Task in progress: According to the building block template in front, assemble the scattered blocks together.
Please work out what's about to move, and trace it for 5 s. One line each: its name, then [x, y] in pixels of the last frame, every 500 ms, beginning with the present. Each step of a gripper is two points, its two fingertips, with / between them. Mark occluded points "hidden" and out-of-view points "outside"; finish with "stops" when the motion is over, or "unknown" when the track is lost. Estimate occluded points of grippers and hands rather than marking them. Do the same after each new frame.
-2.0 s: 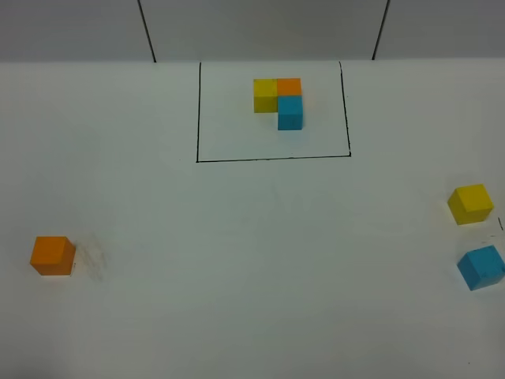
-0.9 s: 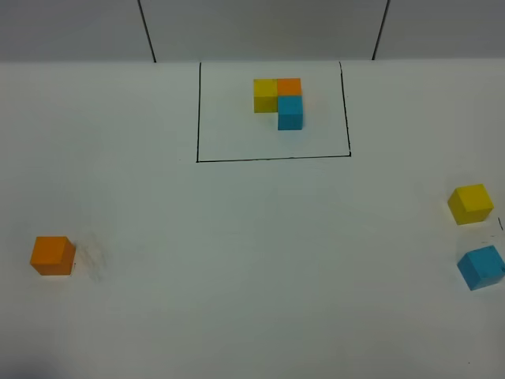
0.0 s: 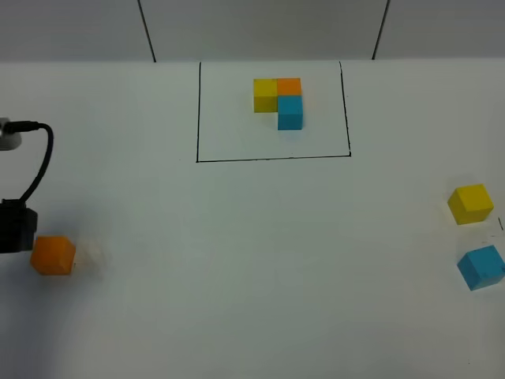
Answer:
orange cube: [53, 256] [53, 256] [53, 256] [92, 214] [209, 193] [287, 193] [301, 216] stops
left gripper: [0, 249]/[25, 248] [14, 248]/[62, 247] [29, 265]/[77, 263] [78, 211]/[108, 220] [201, 200]/[217, 189] [284, 207]/[289, 183] [299, 230]/[301, 205] [301, 238]/[302, 195] [286, 192]/[288, 156] [172, 118]/[158, 91] outside

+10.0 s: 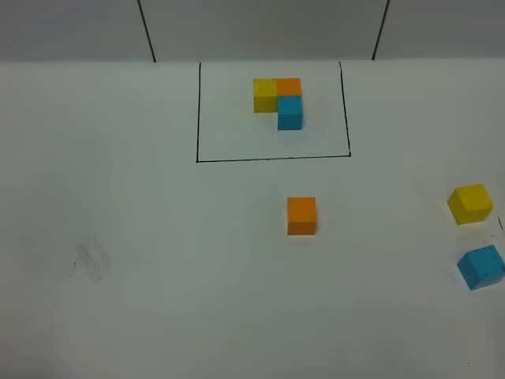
yellow cube: [470, 204] [470, 204] [470, 204] [470, 204] [470, 204] [470, 204] [458, 197] [405, 169] [335, 187] [268, 205] [265, 207]
right gripper: outside outside [473, 197]/[503, 188] [463, 198]/[503, 188] [458, 194]/[503, 184] [455, 204]/[502, 194] [441, 204]/[481, 190] [402, 179]/[418, 160] [335, 199]/[343, 178] [270, 219]/[271, 194] [267, 221]/[267, 197]

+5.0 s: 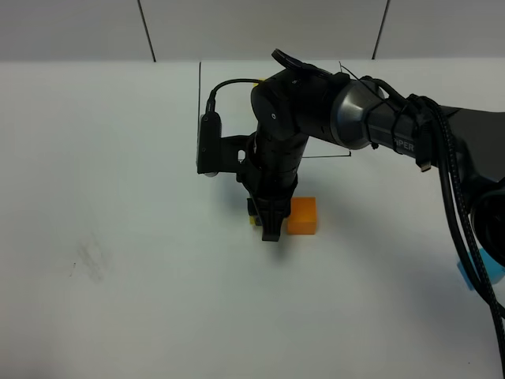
yellow cube: [265, 207] [274, 216] [276, 216] [278, 214] stops
right gripper: [267, 221]/[267, 197] [275, 229]/[276, 205] [278, 230]/[279, 206] [280, 229]/[281, 205] [282, 226]/[283, 198] [303, 216]/[311, 179] [412, 190]/[447, 166] [477, 216]/[500, 203] [477, 253]/[503, 243] [461, 271]/[503, 259] [460, 275]/[501, 262]

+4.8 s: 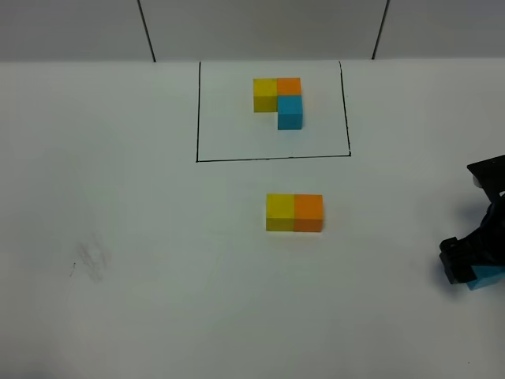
blue cube: [481, 268] [478, 263] [469, 240] [433, 233] [358, 253] [311, 256] [306, 249] [307, 244] [307, 242] stops
right gripper: [455, 277]/[503, 265] [465, 273]/[496, 260] [456, 249]/[489, 244] [416, 239]/[453, 243] [339, 259]/[376, 263] [292, 262]/[330, 261] [287, 254]/[324, 253] [289, 250]/[326, 248] [289, 249]/[326, 248] [290, 248]/[327, 246] [291, 246]/[328, 244]

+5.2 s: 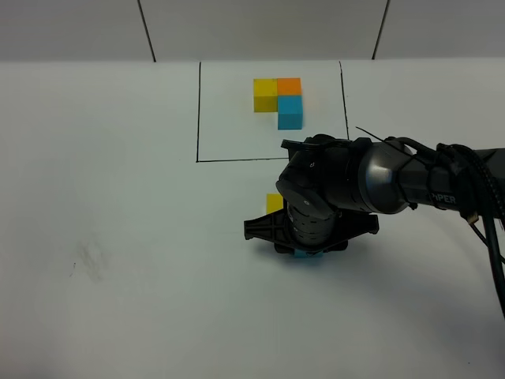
right gripper: [290, 245]/[327, 243] [292, 242]/[328, 241] [291, 240]/[328, 239] [291, 236]/[327, 235] [281, 235]/[335, 233] [320, 164]/[378, 159] [365, 85]/[422, 79] outside outside outside outside

